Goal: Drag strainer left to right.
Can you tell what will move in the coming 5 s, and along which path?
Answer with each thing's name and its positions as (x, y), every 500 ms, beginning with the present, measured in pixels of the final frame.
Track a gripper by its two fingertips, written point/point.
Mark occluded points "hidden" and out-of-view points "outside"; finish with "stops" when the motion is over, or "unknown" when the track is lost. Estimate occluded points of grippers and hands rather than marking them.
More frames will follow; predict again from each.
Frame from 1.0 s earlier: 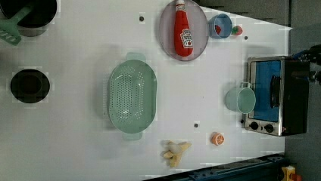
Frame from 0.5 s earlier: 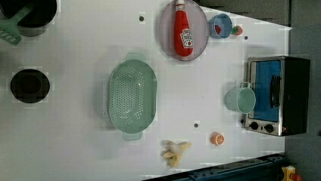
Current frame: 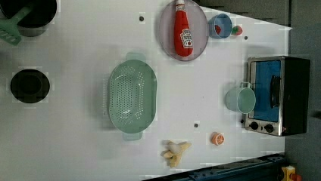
green oval strainer: (132, 96) (132, 96) (132, 96) (132, 97) (135, 102) (136, 101) (145, 102) (159, 100) (176, 96) (192, 95) (201, 95)
black robot gripper: outside (185, 110)/(206, 127) (156, 105)/(171, 126) (132, 101)/(140, 126) (135, 98)/(140, 121) (140, 91)/(144, 114) (150, 91)/(153, 114) (166, 89)/(168, 111) (180, 86)/(182, 107) (195, 85)/(196, 105) (205, 84)/(206, 103)

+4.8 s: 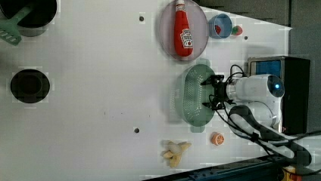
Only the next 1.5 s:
green oval strainer: (198, 95) (207, 95) (216, 95) (219, 94)
black robot gripper: (201, 84)/(202, 103) (211, 83)/(213, 103) (221, 83)/(223, 102) (220, 86)/(224, 106)

